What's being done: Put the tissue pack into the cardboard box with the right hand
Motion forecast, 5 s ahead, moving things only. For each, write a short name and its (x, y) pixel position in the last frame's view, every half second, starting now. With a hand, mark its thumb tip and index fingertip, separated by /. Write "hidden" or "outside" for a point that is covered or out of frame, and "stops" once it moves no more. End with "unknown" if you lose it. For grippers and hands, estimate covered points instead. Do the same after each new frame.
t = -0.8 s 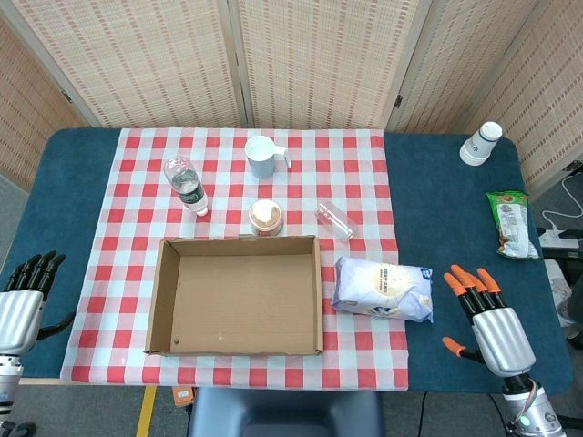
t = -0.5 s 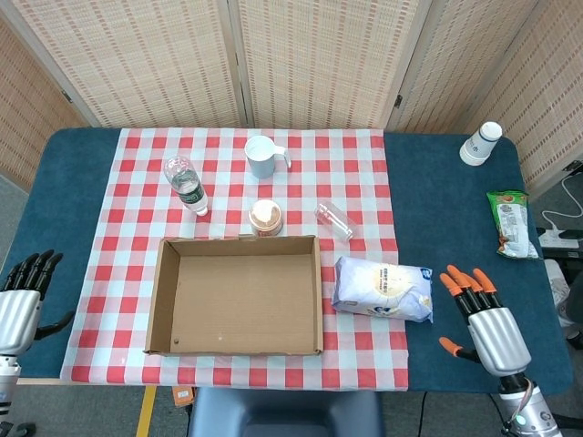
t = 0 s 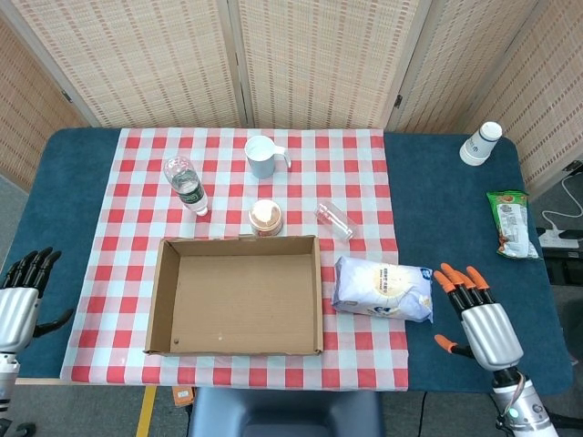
lavender tissue pack: (383, 289) (383, 289) (383, 289) (383, 289) (383, 289) (383, 289) (382, 291) (374, 271) (346, 260) (256, 281) (242, 286)
right robot hand: (436, 337)/(435, 272) (423, 328)/(422, 263) (409, 319)/(407, 252) (392, 312)/(387, 248) (383, 313)/(377, 251) (383, 315)/(373, 254) (383, 311)/(379, 265) (376, 296)/(366, 245) (350, 288)/(332, 235) (265, 307)/(233, 259) (242, 310)/(213, 263)

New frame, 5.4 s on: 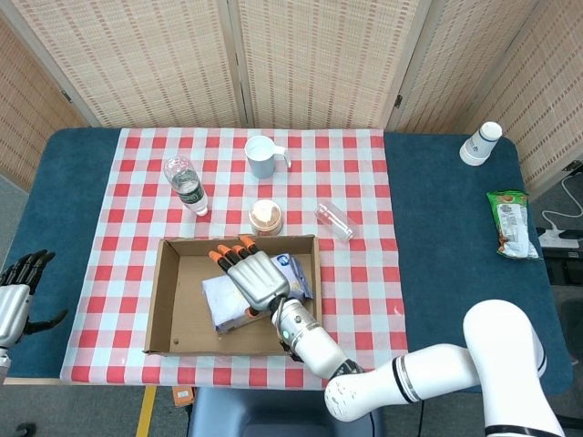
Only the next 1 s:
right robot hand: (248, 311)/(210, 253) (307, 290)/(275, 223) (435, 297)/(433, 226)

